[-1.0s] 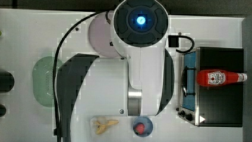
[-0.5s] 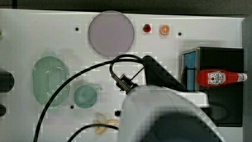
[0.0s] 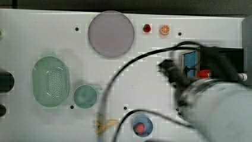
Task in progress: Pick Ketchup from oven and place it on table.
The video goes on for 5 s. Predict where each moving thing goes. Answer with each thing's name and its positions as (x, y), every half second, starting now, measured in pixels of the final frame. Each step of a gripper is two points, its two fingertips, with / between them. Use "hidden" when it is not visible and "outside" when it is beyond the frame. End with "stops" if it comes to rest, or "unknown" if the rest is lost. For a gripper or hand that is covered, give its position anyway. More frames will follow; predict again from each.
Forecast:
red ketchup bottle: (220, 78) (220, 78) (220, 78) (220, 78) (220, 78) (221, 78) (201, 59) (180, 41) hidden hidden (139, 76)
gripper: (188, 98)/(170, 71) (227, 90)/(219, 66) (235, 92)/(231, 70) (225, 88)/(223, 68) (215, 89)/(215, 73) (220, 86)/(219, 72) (223, 80)/(215, 63) (184, 53)/(169, 41) (135, 64)/(120, 58) (133, 75)/(121, 69) (140, 86)/(130, 80)

